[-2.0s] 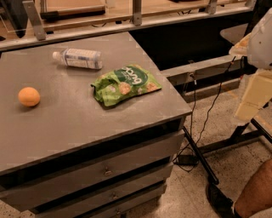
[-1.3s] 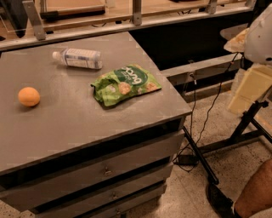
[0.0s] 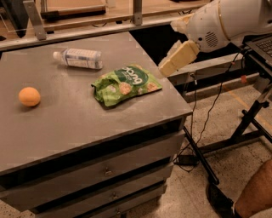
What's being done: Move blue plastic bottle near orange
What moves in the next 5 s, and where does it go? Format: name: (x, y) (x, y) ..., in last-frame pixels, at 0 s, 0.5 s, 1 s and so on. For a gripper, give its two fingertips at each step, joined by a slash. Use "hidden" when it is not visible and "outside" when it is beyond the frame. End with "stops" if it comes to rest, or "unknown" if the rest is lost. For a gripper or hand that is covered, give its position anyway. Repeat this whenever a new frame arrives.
robot gripper with yellow fingers: (162, 75)/(171, 24) (154, 76)/(170, 26) (141, 72)/(163, 28) (130, 66)/(153, 26) (123, 62)/(142, 25) (115, 64)/(133, 31) (105, 66)/(124, 37) (97, 67)/(114, 37) (89, 67)/(105, 37) (86, 68)/(101, 43) (86, 67)/(94, 52)

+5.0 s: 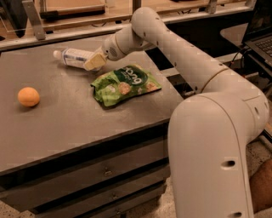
clear plastic bottle with blue label: (79, 59) (83, 57) (83, 54) (80, 55) (68, 57) (58, 63) (53, 71) (49, 76) (46, 80) stops
robot gripper with yellow fingers: (86, 67)/(94, 52) (90, 65)/(96, 53) (91, 62)/(96, 50) (87, 62)/(93, 50) (75, 64)/(82, 52) (62, 70)/(69, 58) (55, 77)/(62, 66) (50, 83)/(57, 71) (47, 88)/(55, 76) (47, 89)/(56, 76) (42, 91)/(56, 73)

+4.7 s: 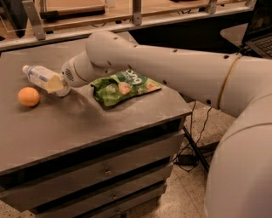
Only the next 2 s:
robot gripper with yellow fingers: (48, 90)/(56, 76) (40, 92)/(57, 72) (32, 94)/(57, 67) (40, 88)/(65, 60) (56, 78)/(79, 48)

